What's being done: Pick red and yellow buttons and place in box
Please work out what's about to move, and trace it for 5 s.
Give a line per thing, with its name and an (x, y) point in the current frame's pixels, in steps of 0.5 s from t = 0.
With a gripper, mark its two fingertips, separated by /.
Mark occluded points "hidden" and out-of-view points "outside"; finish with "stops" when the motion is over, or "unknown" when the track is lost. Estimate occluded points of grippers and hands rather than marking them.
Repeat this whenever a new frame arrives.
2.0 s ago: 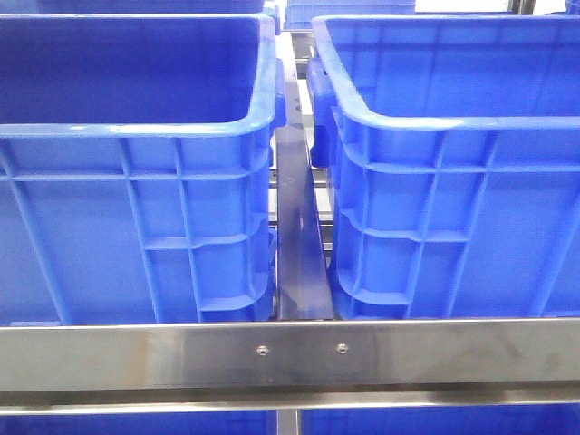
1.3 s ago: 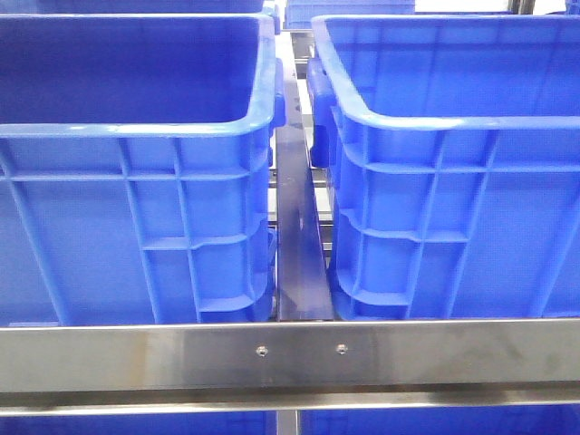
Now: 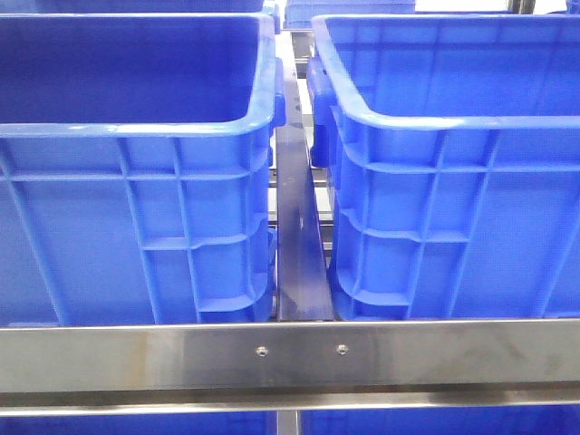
yellow mushroom push button: hidden hidden hidden hidden hidden (49, 33) (168, 21) (239, 66) (251, 78) stops
left gripper: outside outside outside (0, 177)/(18, 172) outside outside outside (227, 98)/(295, 89) stops

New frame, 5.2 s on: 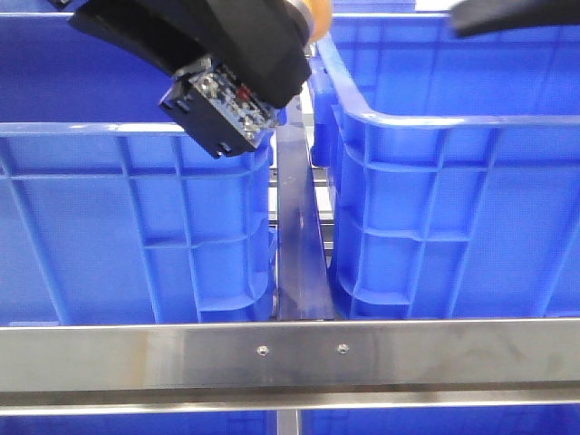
yellow mushroom push button: (250, 80) (249, 78) (240, 68) (302, 57) (417, 49) (461, 85) (456, 127) (459, 132) stops
left gripper: (226, 101)/(294, 92) (225, 99)/(293, 90) (212, 100)/(312, 86) (206, 97)/(328, 73) (208, 88)/(332, 54) (211, 84)/(335, 45) (213, 81)/(337, 42) (213, 78)/(336, 39) (212, 70)/(333, 33) (212, 63)/(330, 26) (123, 104)/(198, 83)
right gripper: (450, 25)/(444, 0) (335, 46)/(323, 0) (300, 45)/(279, 0) (345, 30)/(334, 3) (424, 16)/(436, 7) (448, 55)/(471, 53) (437, 100)/(468, 95) (435, 103)/(477, 97) outside outside outside

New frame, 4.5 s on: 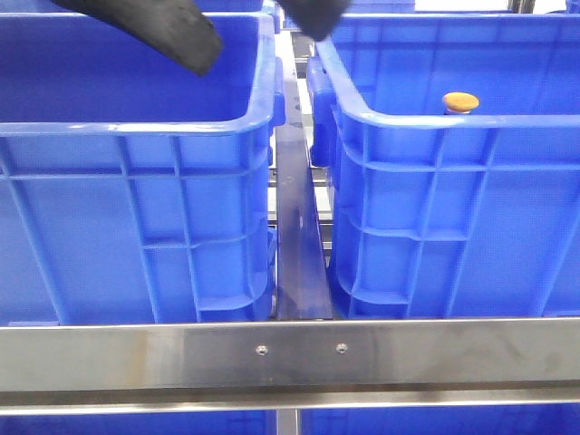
red mushroom push button: hidden hidden hidden hidden hidden (100, 91) (222, 27) (289, 33) (289, 33) (289, 33) (341, 48)
left gripper: (212, 63)/(330, 26) (123, 104)/(198, 83) (54, 147)/(95, 138) (59, 195)/(107, 186) (72, 158)/(107, 151) (83, 112)/(111, 105) (204, 53)/(237, 35) (265, 56)/(304, 43) (265, 57)/(304, 43) (256, 57)/(309, 44) (243, 56)/(315, 49)
right gripper: outside outside outside outside outside outside outside outside (332, 22)/(322, 0) (323, 14)/(311, 0) (361, 24)/(355, 17)

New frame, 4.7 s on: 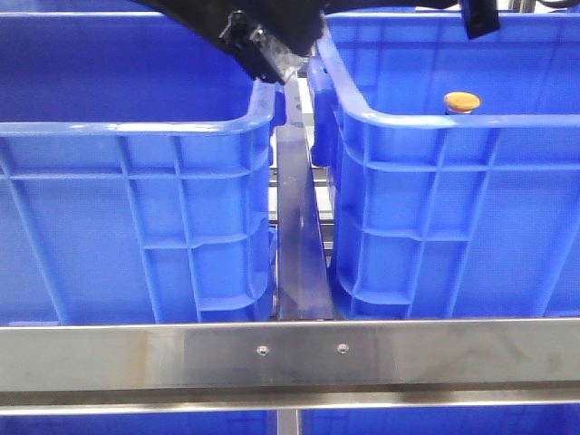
red mushroom push button: (289, 33) (376, 58) (462, 83) (549, 109) (545, 129) stops
left gripper: (250, 56)/(313, 44) (238, 56)/(317, 51) (226, 56)/(322, 58) (214, 55)/(326, 65) (214, 55)/(326, 66) (212, 60)/(324, 71) (212, 60)/(324, 71) (228, 64)/(296, 67) (241, 67)/(274, 63) outside outside
right gripper: (317, 9)/(304, 0) (390, 34)/(390, 28) (462, 59)/(476, 56) (535, 84)/(562, 83) (525, 103)/(555, 101) (515, 108)/(569, 106) (566, 42)/(578, 41) outside outside outside outside

